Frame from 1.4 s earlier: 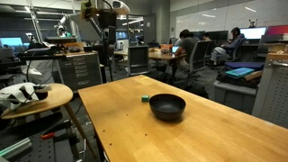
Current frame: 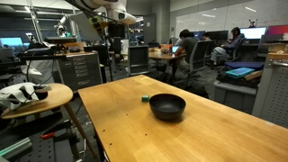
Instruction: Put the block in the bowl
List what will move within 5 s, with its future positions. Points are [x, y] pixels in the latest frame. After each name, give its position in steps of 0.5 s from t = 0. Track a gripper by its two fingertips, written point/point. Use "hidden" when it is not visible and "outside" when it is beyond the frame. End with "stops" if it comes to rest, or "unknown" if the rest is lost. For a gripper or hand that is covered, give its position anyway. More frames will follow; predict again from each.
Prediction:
green block: [145, 99] [145, 99] [145, 99] [145, 99] [145, 99] [146, 97] [148, 89] [150, 83] [151, 89] [154, 100] [161, 102]
gripper: [119, 63]/[118, 63] [130, 76]/[133, 73] [139, 88]/[143, 84] [145, 94]/[148, 89] [145, 99]/[148, 94] [146, 99]/[148, 97] [149, 91]/[150, 89] [154, 81]/[155, 79] [149, 92]/[152, 89] [153, 103]/[156, 100] [159, 105]/[163, 101]

